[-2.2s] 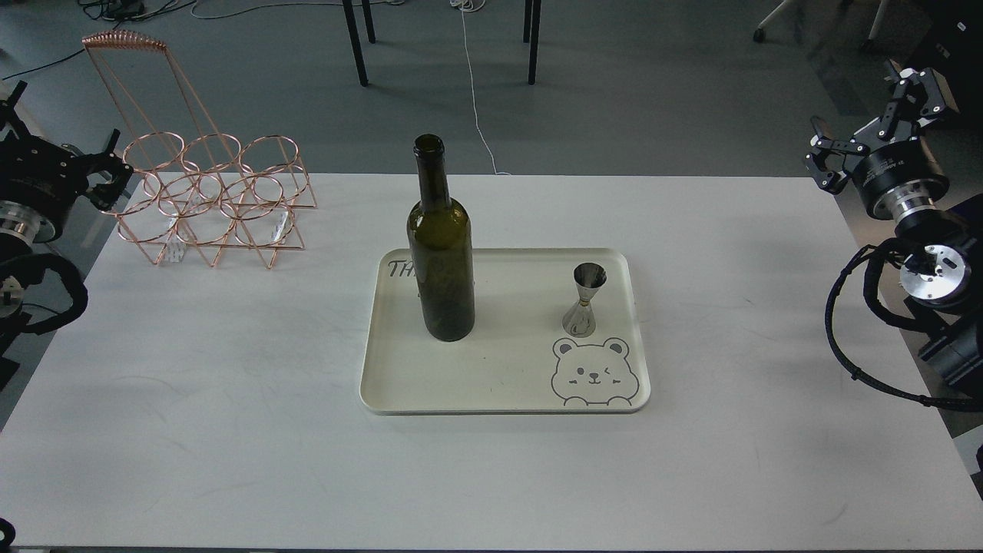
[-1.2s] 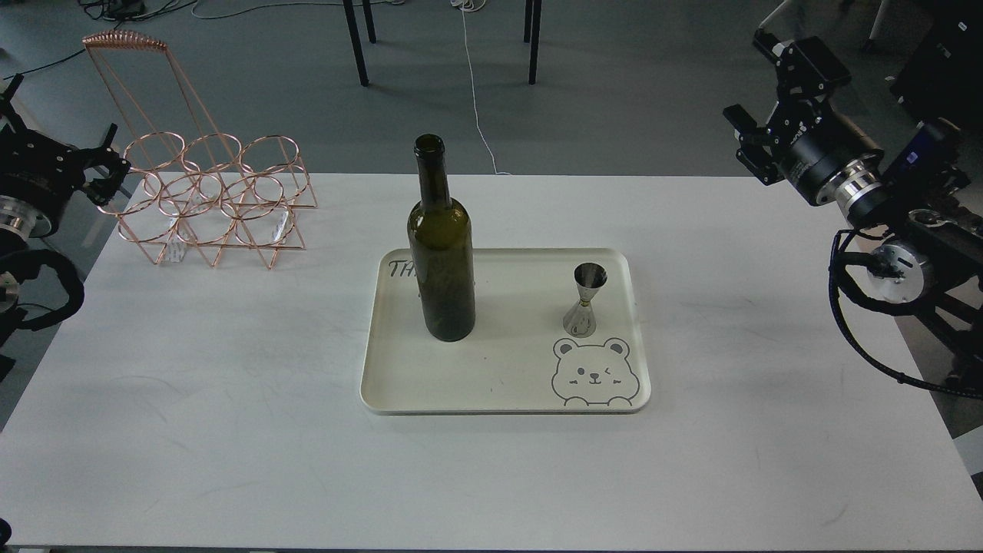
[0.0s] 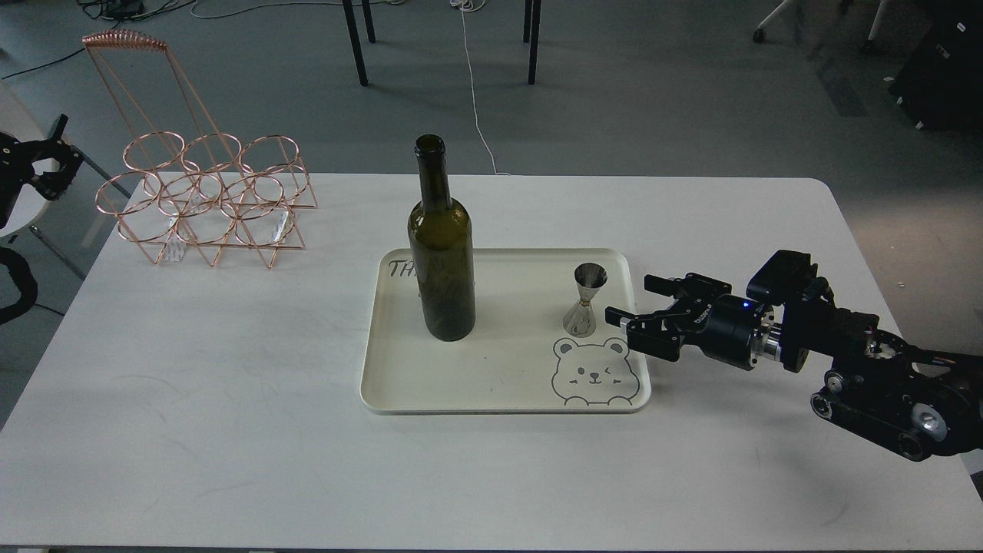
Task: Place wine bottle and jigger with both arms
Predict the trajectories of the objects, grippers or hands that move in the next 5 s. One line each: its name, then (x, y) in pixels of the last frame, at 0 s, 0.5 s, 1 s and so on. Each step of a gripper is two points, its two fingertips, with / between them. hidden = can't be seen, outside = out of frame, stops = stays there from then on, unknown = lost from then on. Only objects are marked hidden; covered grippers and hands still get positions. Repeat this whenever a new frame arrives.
steel jigger: (584, 300) (584, 300) (625, 286) (681, 267) (742, 262) (747, 274) (747, 283) stops
robot's left gripper: outside/(54, 114) outside/(35, 106) outside/(13, 93) outside/(3, 84) outside/(21, 77) outside/(19, 68) outside/(16, 65) outside/(12, 58) outside outside/(19, 56) (248, 64)/(208, 84)
robot's right gripper: (610, 316)/(645, 287) (551, 298)/(574, 280) (559, 289)/(563, 286) (628, 212)/(632, 209) (721, 249)/(726, 247) (731, 256)/(743, 253) (724, 264)/(747, 258) (725, 292)/(772, 280) (796, 245)/(846, 237) outside/(898, 34) outside/(909, 25)

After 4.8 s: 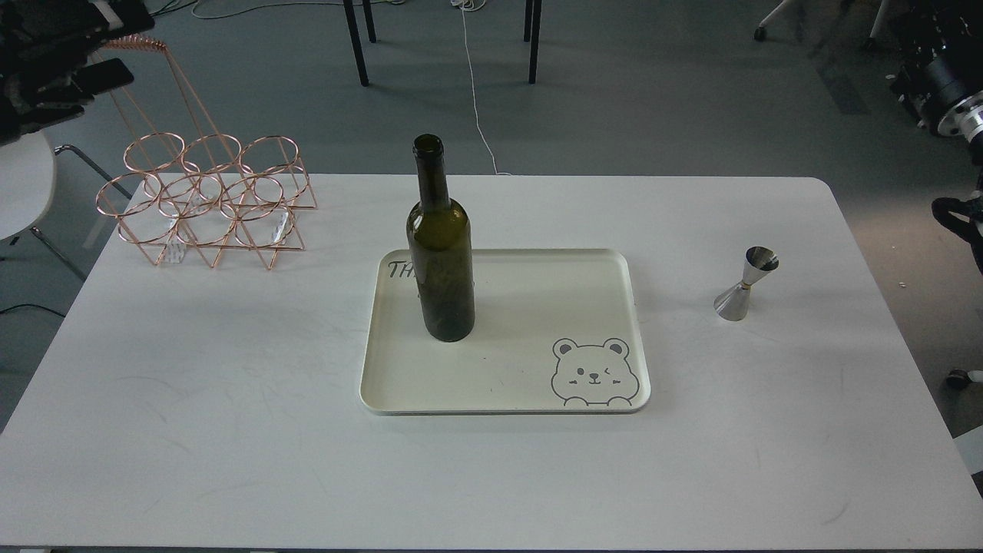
dark green wine bottle: (441, 252) (441, 252) (441, 252) (440, 252) (430, 234) (363, 150) (241, 94) (209, 107) (218, 106) (226, 128) (232, 150)
robot's left gripper: (163, 19)/(141, 68) (359, 155)/(308, 129) (440, 181)/(391, 146) (477, 195)/(436, 167) (444, 163)/(436, 158) (341, 34)/(333, 30) outside outside outside (219, 35)/(203, 29) (227, 59)/(195, 50)
robot's right gripper: outside/(895, 19) outside/(932, 25) outside/(934, 27) outside/(937, 23) outside/(937, 22) outside/(938, 18) outside/(937, 17) outside/(934, 19) stops

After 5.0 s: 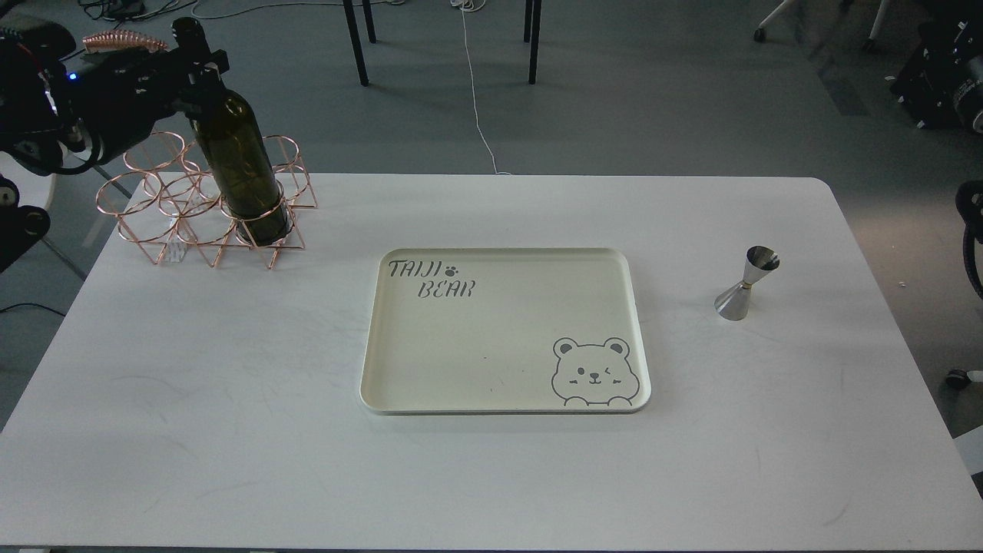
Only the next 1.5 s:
dark green wine bottle: (232, 149) (235, 173) stops
robot's left gripper: (227, 57)/(196, 49) (230, 66)/(169, 52) outside/(76, 27) (14, 24)/(89, 88)
robot's right gripper: outside/(929, 19) outside/(926, 20) outside/(945, 16) outside

